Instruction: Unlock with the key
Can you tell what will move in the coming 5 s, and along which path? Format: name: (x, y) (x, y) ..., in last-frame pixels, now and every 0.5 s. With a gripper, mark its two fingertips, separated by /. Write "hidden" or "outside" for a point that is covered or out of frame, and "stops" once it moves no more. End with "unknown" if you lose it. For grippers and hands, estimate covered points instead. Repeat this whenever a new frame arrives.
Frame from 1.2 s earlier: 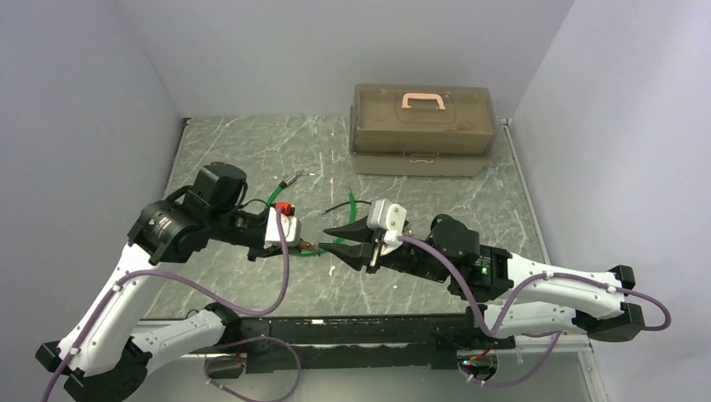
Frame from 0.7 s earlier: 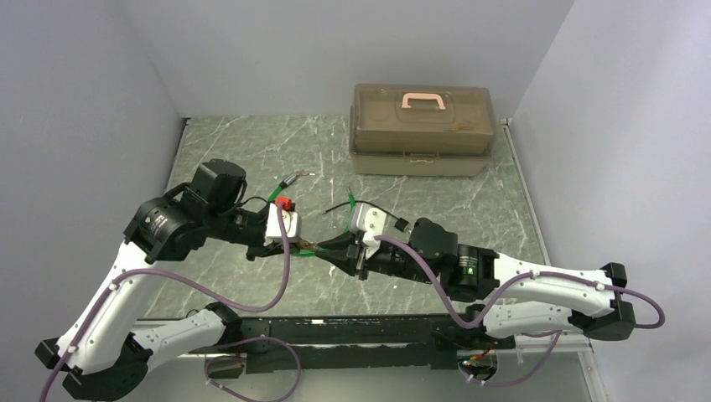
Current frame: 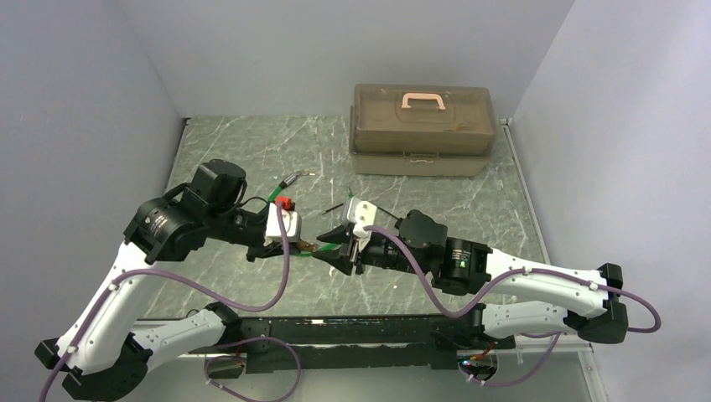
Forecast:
brass padlock: (301, 247) (301, 248) (299, 246) hidden hidden hidden (310, 239) (305, 240) (303, 241) (310, 233) (308, 226)
robot's left gripper: (301, 246)/(300, 251) (301, 247)/(301, 253) (300, 248)/(299, 253) (293, 236)/(292, 241) (291, 218)/(291, 224) (310, 235)/(309, 241) (312, 239)/(311, 244) (307, 243)/(306, 248) (296, 209)/(299, 243) (288, 229)/(289, 253) (290, 226)/(290, 228)
robot's right gripper: (312, 252)/(316, 239) (314, 247)/(316, 238) (309, 246)/(309, 246) (303, 234)/(303, 234) (301, 220)/(301, 220) (318, 233)/(325, 208) (319, 256)/(320, 230) (308, 246)/(308, 244) (320, 243)/(321, 240) (325, 235)/(325, 233) (322, 226)/(323, 224)

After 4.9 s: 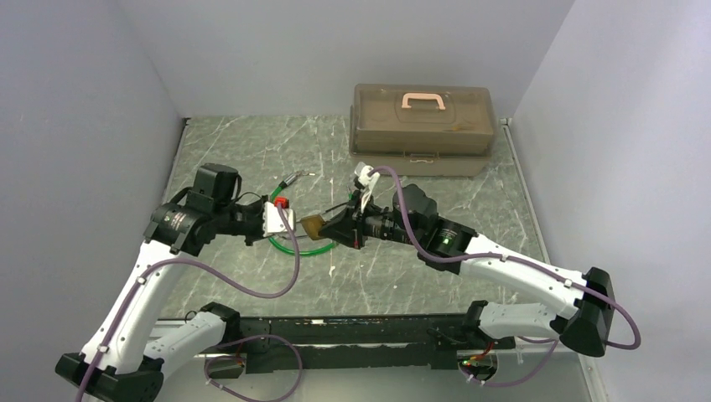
brass padlock: (308, 227) (310, 221) (319, 217) (338, 218) (344, 222) (348, 235) (354, 245) stops
robot's left gripper: (289, 227)/(289, 229) (290, 221)/(290, 222) (300, 221)/(300, 223) (309, 254)/(308, 265) (307, 247)/(307, 265) (293, 231)/(299, 259) (279, 232)/(288, 263) (268, 225)/(281, 253) (219, 189)/(247, 200) (223, 204)/(251, 211) (223, 195)/(252, 202)
robot's right gripper: (321, 227)/(322, 225) (324, 220)/(325, 219) (333, 216)/(334, 216) (348, 215)/(350, 215) (352, 216)/(354, 217) (360, 232)/(362, 232) (366, 246)/(374, 247) (369, 228)/(393, 228) (440, 179)/(470, 190) (476, 201)/(505, 217) (472, 195)/(500, 208)

